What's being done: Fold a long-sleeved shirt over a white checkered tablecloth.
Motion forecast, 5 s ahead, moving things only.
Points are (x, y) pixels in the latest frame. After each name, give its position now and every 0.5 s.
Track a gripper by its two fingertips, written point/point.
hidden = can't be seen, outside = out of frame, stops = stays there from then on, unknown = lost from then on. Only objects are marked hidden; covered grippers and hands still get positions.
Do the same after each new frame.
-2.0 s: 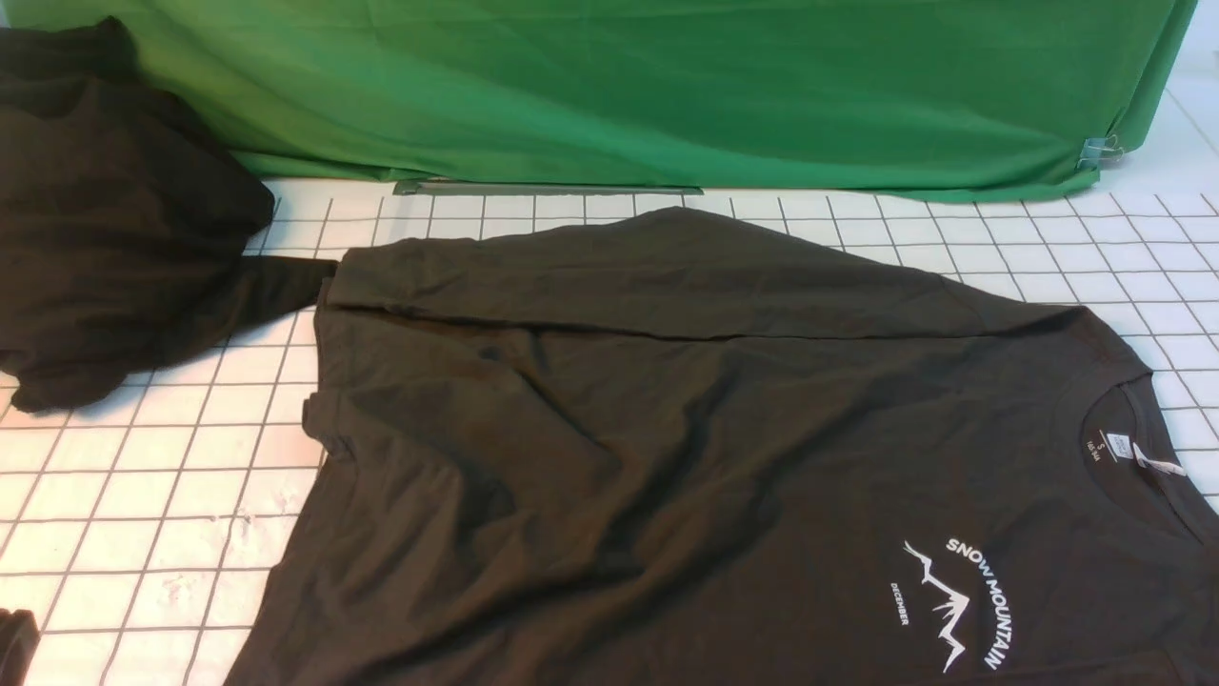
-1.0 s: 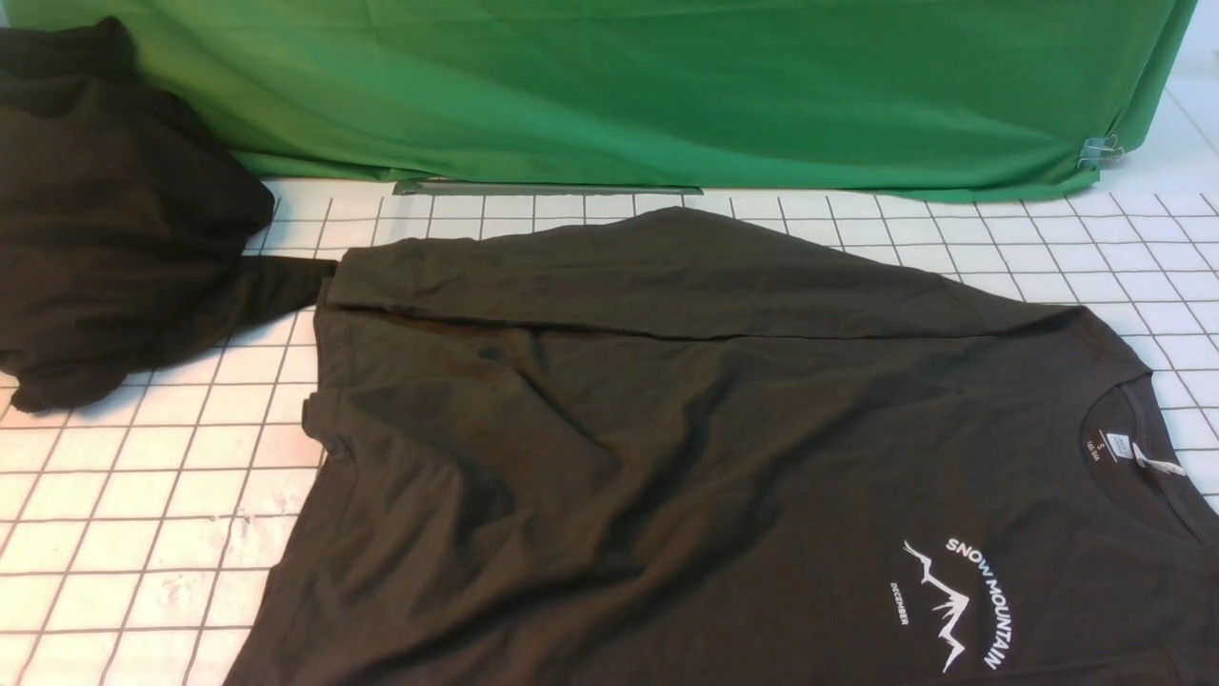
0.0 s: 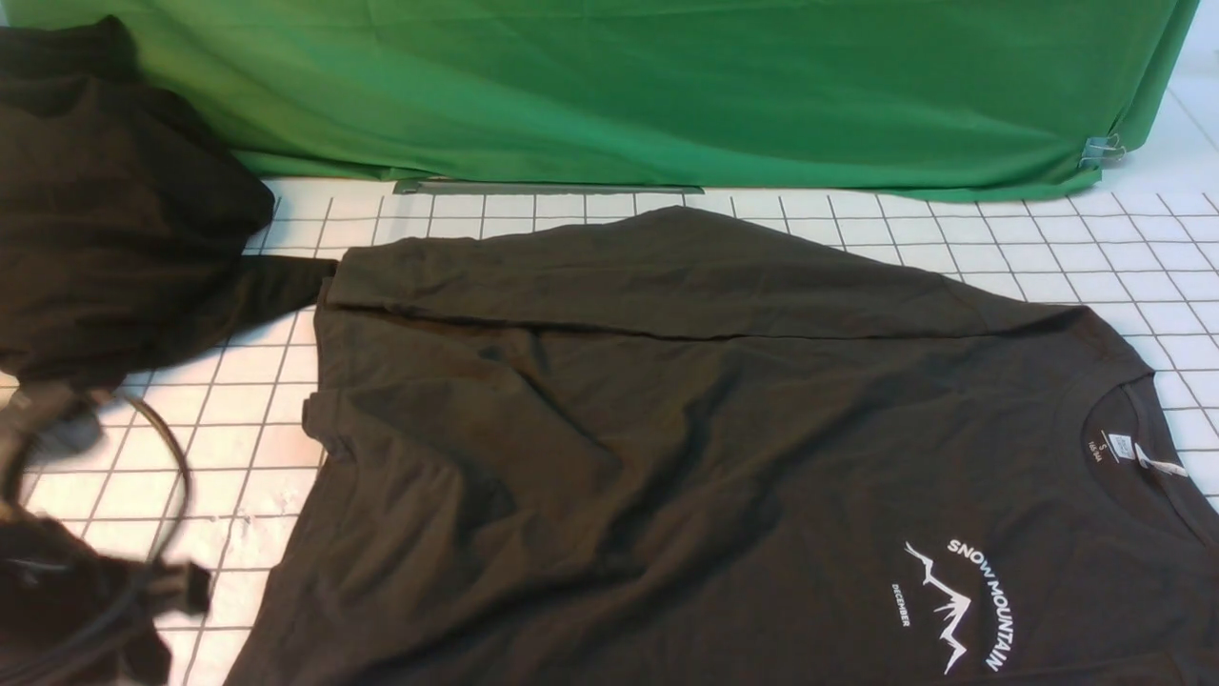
robot's left gripper: (141, 652)/(146, 651) outside outside outside outside outside outside outside outside outside outside
robot's right gripper: outside outside (1194, 546)/(1198, 545) stops

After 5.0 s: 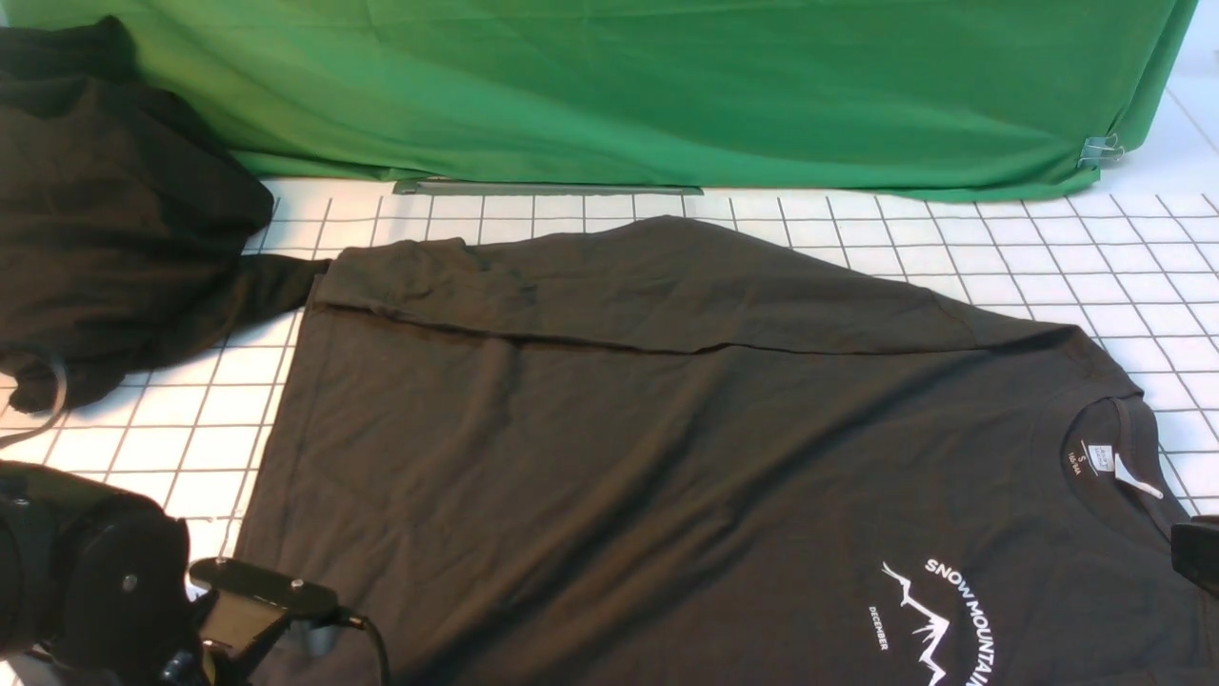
robot's left gripper: outside outside (251, 398)/(254, 398) (262, 395)/(265, 395) (289, 391)/(291, 392) (314, 398)/(317, 398) (310, 403)/(313, 403) (270, 397)/(313, 402) (311, 303)/(384, 305) (339, 308)/(393, 308) (340, 271)/(345, 271)
robot's right gripper: (1190, 546)/(1201, 543) (1189, 546)/(1202, 543) (1201, 617)/(1213, 613) outside outside outside outside outside outside/(1016, 654) outside/(1018, 651) outside/(1023, 646)

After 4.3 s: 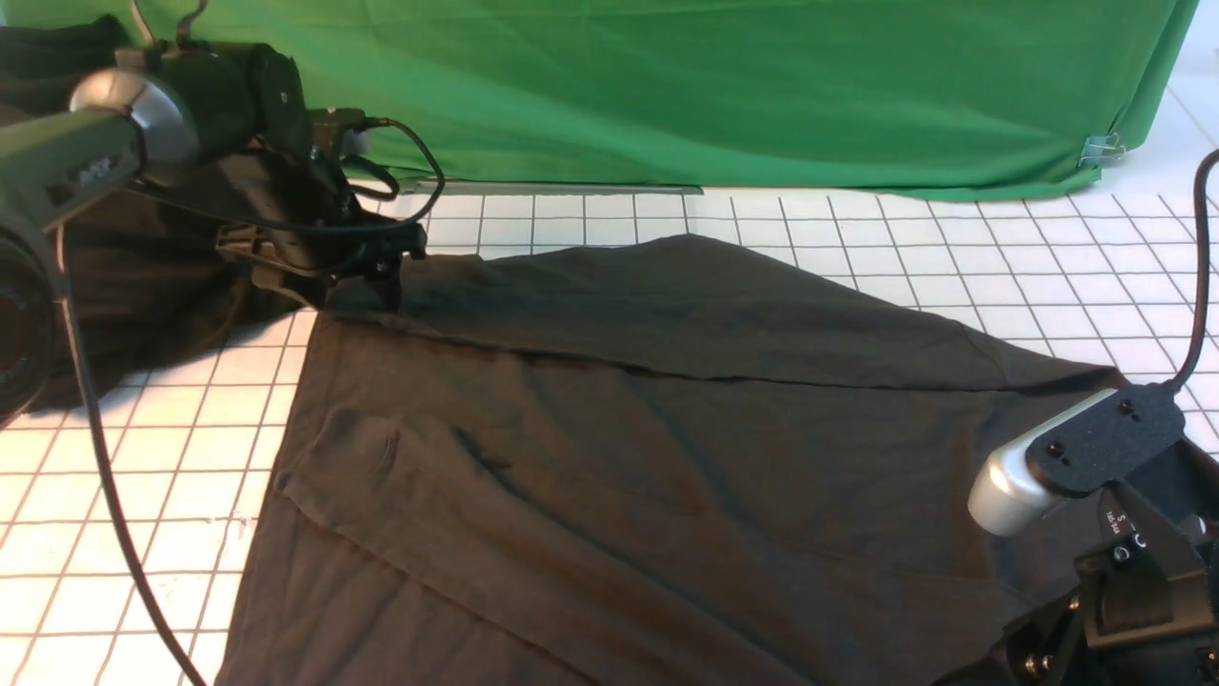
dark long-sleeved shirt: (695, 497) (695, 505) (695, 513) (695, 520) (695, 520) (695, 522) (695, 524) (695, 524) (695, 524) (695, 524) (681, 506)
robot's left gripper: (330, 300)/(394, 300) (355, 302)/(362, 302) (312, 271)/(318, 271) (250, 504)/(257, 504) (228, 606)/(282, 598) outside outside outside outside outside (151, 636)/(152, 635)
robot's right gripper: outside/(1018, 653) outside/(1018, 650) (994, 575)/(1069, 537) (951, 495)/(1026, 458) (944, 493)/(1018, 457) (942, 496)/(1016, 460) (943, 497)/(1017, 461) (944, 503)/(1017, 466) outside outside outside

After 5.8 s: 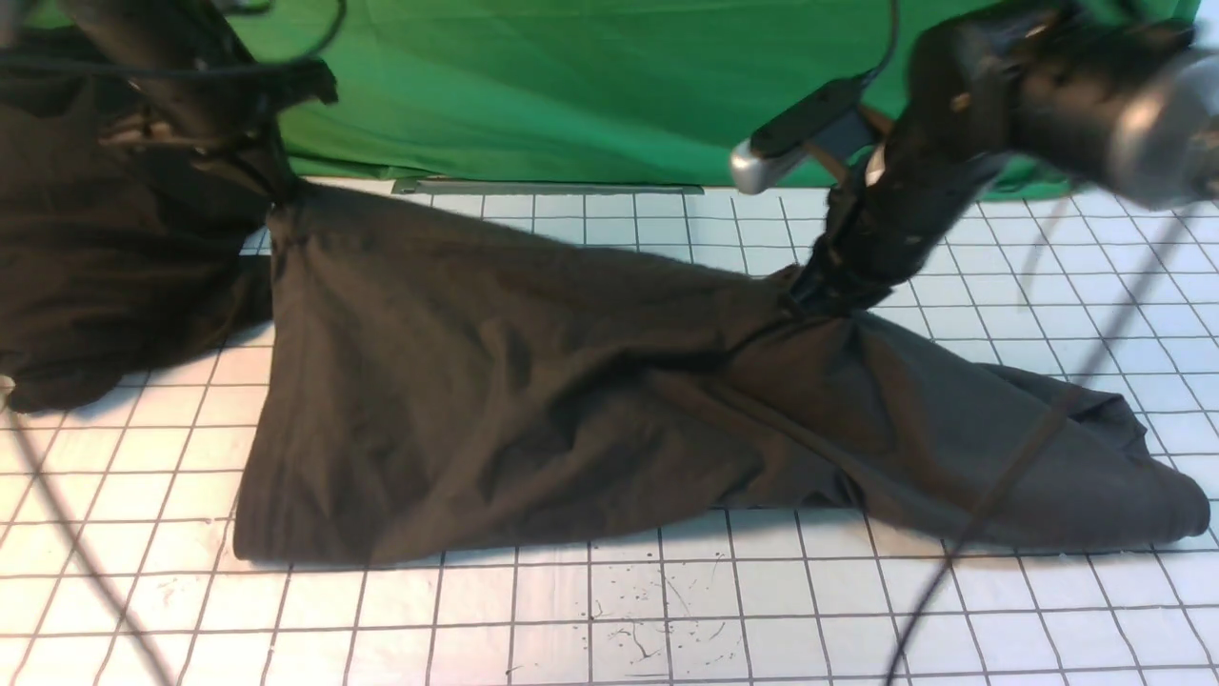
dark long-sleeved shirt: (629, 400) (638, 412) (644, 417) (649, 423) (666, 421) (673, 419) (666, 414) (659, 405) (651, 396) (660, 400) (676, 407)
robot's left gripper: (287, 193)/(288, 193) (297, 239)/(299, 238) (301, 195)/(349, 183) (467, 371)/(467, 371) (435, 446)/(435, 447) (417, 378)/(418, 378) (270, 268)/(304, 266) (326, 324)/(356, 319) (310, 238)/(312, 238) (236, 207)/(305, 210) (339, 245)/(340, 245)
robot's right gripper: (827, 305)/(832, 301) (855, 309)/(910, 270) (1114, 385)/(1126, 383) (1028, 440)/(1083, 429) (1082, 350)/(1084, 350) (1064, 324)/(1118, 321) (1120, 266)/(1156, 264) (1095, 261)/(1131, 258) (1095, 261)/(1131, 258) (1100, 291)/(1139, 290) (1193, 401)/outside

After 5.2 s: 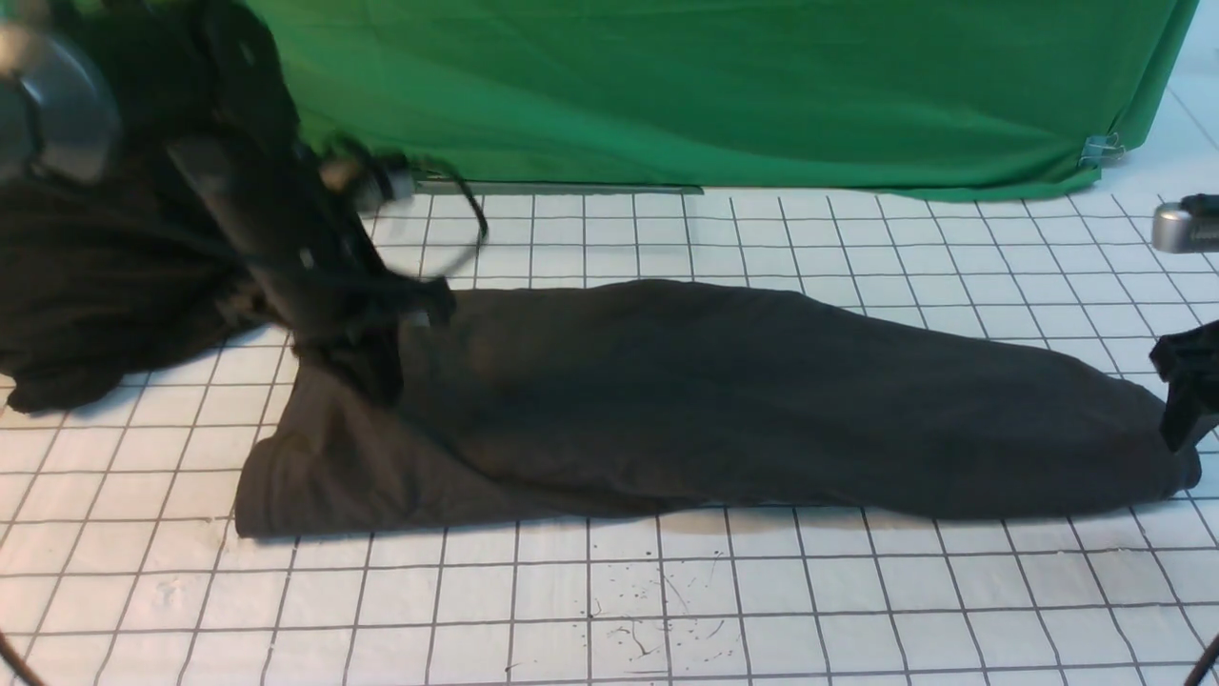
dark long-sleeved shirt: (682, 410) (673, 409) (685, 423) (699, 437) (701, 440) (701, 440) (676, 436) (635, 429) (594, 422) (560, 427) (543, 434)
robot's left gripper: (387, 390)/(387, 390) (359, 485)/(360, 485) (367, 491)/(368, 491) (376, 472)/(377, 472) (391, 404)/(391, 404) (367, 462)/(367, 462) (332, 344)/(332, 344) (256, 334)/(257, 334) (229, 318)/(229, 318) (153, 295)/(154, 295) (176, 306)/(177, 306)
robot's right gripper: (1180, 439)/outside (1126, 486)/(1209, 495) outside outside outside (1160, 467)/outside (1164, 489)/(1186, 492) (1204, 346)/(1209, 347) (746, 183)/(750, 184) (400, 354)/(408, 354) (394, 318)/(447, 310)

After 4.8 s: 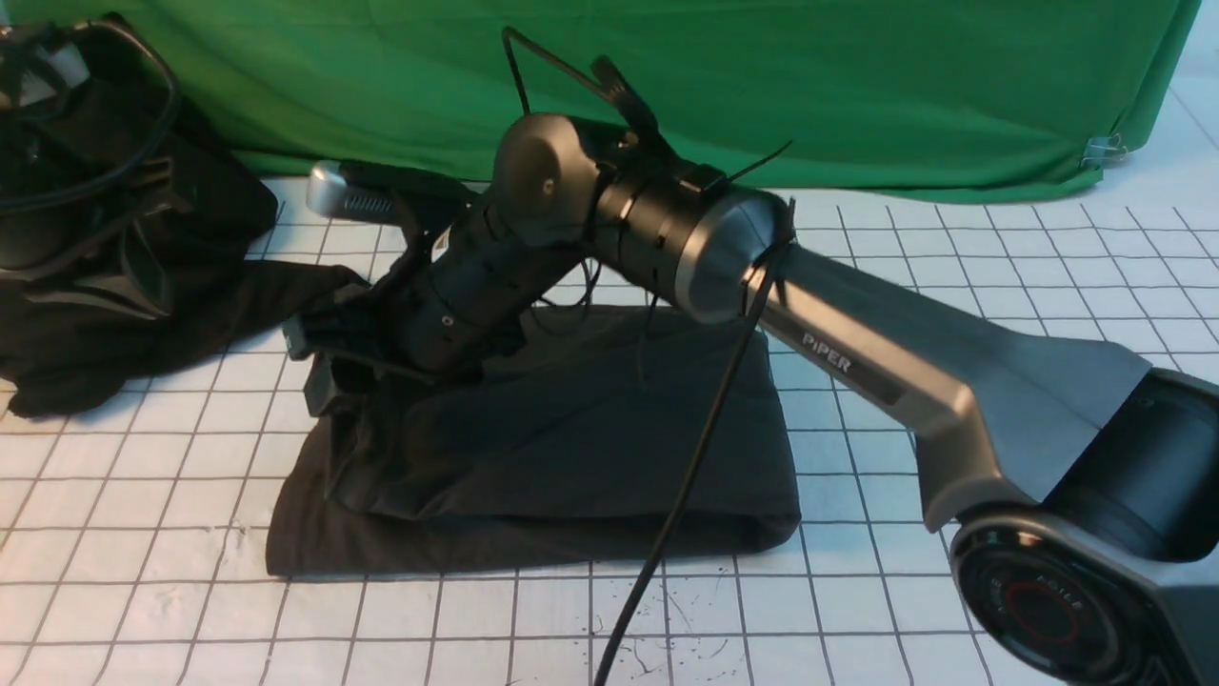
dark long-sleeved shirt: (543, 434) (543, 434) (543, 434) (536, 433) (518, 431) (522, 433) (525, 435) (529, 432) (531, 423) stops
robot's left gripper: (158, 297)/(158, 297) (294, 314)/(297, 313) (367, 386)/(419, 379) (367, 378)/(370, 378) (301, 350)/(304, 350) (264, 338)/(334, 340) (338, 371)/(389, 369) (458, 408)/(459, 408) (537, 411)/(537, 411) (576, 386)/(577, 386) (606, 243)/(607, 243)
robot's right gripper: (308, 395)/(374, 395) (650, 197)/(652, 196) (773, 309)/(774, 308) (767, 297)/(768, 297) (720, 279)/(738, 271) (660, 286)/(698, 264) (661, 338)/(692, 311) (677, 358)/(687, 347) (669, 285)/(672, 282) (701, 316)/(710, 310) (824, 308)/(852, 288)

